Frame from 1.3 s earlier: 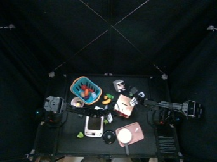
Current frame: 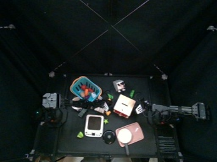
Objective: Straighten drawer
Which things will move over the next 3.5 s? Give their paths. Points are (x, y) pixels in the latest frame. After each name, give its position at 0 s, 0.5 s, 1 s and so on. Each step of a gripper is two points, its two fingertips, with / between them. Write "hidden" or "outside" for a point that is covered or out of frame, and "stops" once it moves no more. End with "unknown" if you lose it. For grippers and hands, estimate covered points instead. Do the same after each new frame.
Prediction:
pink toy safe with red drawer: (124, 106) (124, 106) (126, 105) (127, 106) stops
robot's left gripper: (114, 102)/(115, 103) (117, 101)/(118, 102) (120, 102)/(120, 103) (121, 106)/(121, 107) (122, 106)/(122, 107) (122, 106)/(122, 107) (122, 105)/(122, 106) (120, 105)/(121, 106)
robot's right gripper: (133, 108)/(133, 107) (133, 107)/(133, 107) (135, 106)/(135, 105) (137, 105)/(137, 105) stops

